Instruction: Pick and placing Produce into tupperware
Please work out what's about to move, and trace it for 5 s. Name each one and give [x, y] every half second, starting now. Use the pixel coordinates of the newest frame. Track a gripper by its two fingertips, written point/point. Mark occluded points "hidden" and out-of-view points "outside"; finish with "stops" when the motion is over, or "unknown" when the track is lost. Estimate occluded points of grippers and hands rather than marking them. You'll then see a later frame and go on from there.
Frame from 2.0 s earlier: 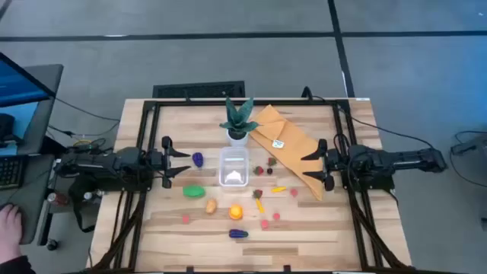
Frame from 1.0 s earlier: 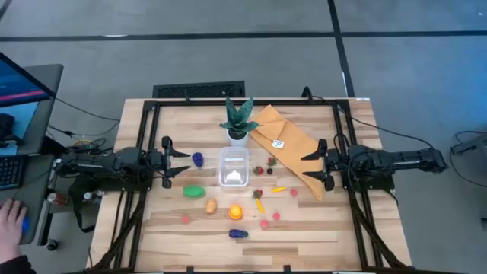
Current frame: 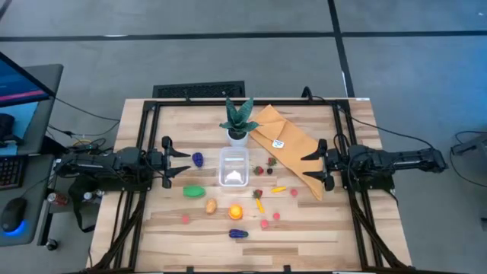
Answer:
robot's right gripper: [302, 172]/[301, 159] [302, 172]/[301, 159] [302, 172]/[301, 159] [305, 162]/[304, 149] [303, 176]/[300, 165] [299, 185]/[298, 174] [291, 191]/[289, 177] [292, 197]/[292, 185] [293, 198]/[295, 186] [292, 196]/[294, 187] [292, 194]/[293, 189]

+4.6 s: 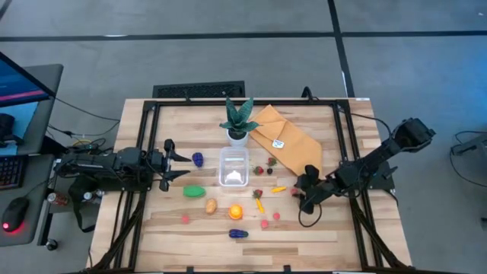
pink toy raspberry: [294, 193] [290, 193] [286, 193] [279, 191] [263, 184] [247, 177] [235, 175] [240, 178] stops
robot's left gripper: [192, 161]/[191, 171] [192, 161]/[191, 171] [192, 161]/[191, 171] [192, 161]/[191, 171] [192, 161]/[191, 171] [192, 161]/[191, 171] [192, 162]/[191, 171] [193, 162]/[192, 172] [195, 150]/[197, 158] [197, 165]/[196, 174] [192, 181]/[190, 190]
robot's right gripper: [292, 195]/[294, 187] [292, 196]/[293, 190] [288, 196]/[289, 192] [277, 191]/[277, 187] [259, 180]/[258, 175] [237, 176]/[237, 171] [234, 176]/[234, 170] [237, 185]/[235, 175] [259, 195]/[256, 185] [285, 200]/[284, 192] [285, 202]/[285, 195]

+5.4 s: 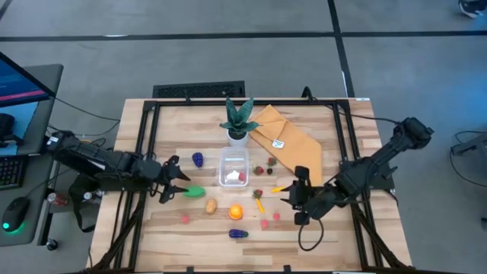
robot's left gripper: [190, 181]/[188, 191] [192, 183]/[189, 197] [195, 186]/[193, 200] [197, 186]/[195, 200] [196, 185]/[195, 199] [196, 187]/[194, 200] [195, 185]/[193, 199] [195, 185]/[193, 198] [195, 186]/[193, 197] [199, 187]/[198, 197] [202, 185]/[200, 195]

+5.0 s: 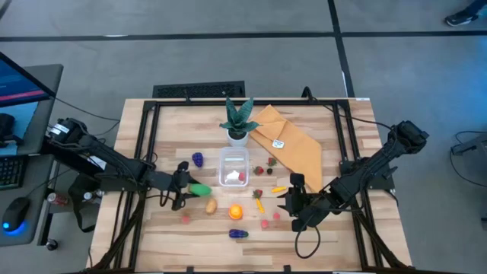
green toy cucumber: [200, 190] [205, 184] [207, 177] [208, 173] [214, 170] [223, 169] [227, 165] [231, 161] [233, 159] [233, 163] [234, 164]
robot's left gripper: [202, 185]/[200, 195] [207, 179]/[206, 190] [210, 170]/[209, 181] [211, 166]/[210, 177] [211, 165]/[211, 176] [225, 163]/[226, 174] [235, 157]/[236, 167] [234, 154]/[236, 164] [234, 152]/[237, 165] [234, 151]/[236, 165] [218, 169]/[214, 184]
robot's right gripper: [278, 205]/[278, 198] [278, 205]/[278, 198] [278, 205]/[278, 198] [277, 204]/[277, 197] [276, 202]/[276, 195] [276, 202]/[276, 195] [277, 202]/[276, 195] [277, 202]/[276, 195] [277, 202]/[276, 195] [278, 199]/[278, 192] [285, 193]/[286, 187]

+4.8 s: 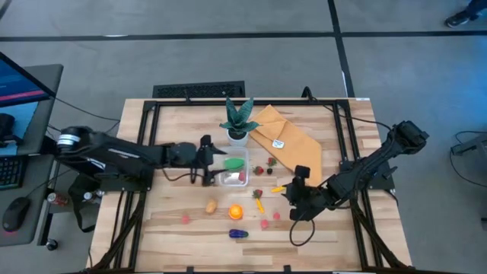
robot's left gripper: [227, 155]/[227, 170] [205, 188]/[197, 203] [199, 196]/[192, 211] [196, 195]/[191, 211] [195, 195]/[190, 211] [195, 194]/[191, 210] stops
robot's right gripper: [282, 193]/[283, 187] [286, 190]/[287, 184] [280, 191]/[280, 185] [279, 191]/[279, 185] [277, 192]/[277, 187] [277, 191]/[277, 188] [277, 191]/[277, 188] [275, 191]/[275, 188] [271, 189]/[271, 187] [270, 185]/[269, 183] [253, 175]/[252, 173]

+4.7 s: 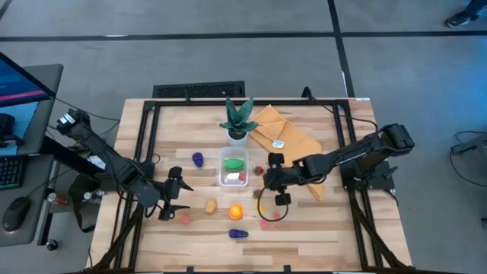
yellow toy baby corn: hidden hidden [239, 168] [236, 163] [234, 158] [237, 158] [240, 158] stops
robot's left gripper: [194, 191]/[190, 207] [195, 187]/[193, 203] [194, 174]/[195, 189] [193, 172]/[195, 187] [193, 172]/[195, 187] [193, 172]/[195, 187] [189, 166]/[192, 180] [186, 155]/[192, 168] [194, 149]/[202, 157] [188, 147]/[199, 150] [193, 153]/[204, 157]
robot's right gripper: [265, 182]/[265, 180] [246, 172]/[246, 169] [237, 169]/[237, 167] [232, 161]/[232, 159] [233, 159]/[233, 156] [232, 159]/[232, 154] [232, 172]/[231, 167] [248, 195]/[245, 189] [260, 199]/[258, 194] [264, 192]/[263, 186] [266, 199]/[265, 193]

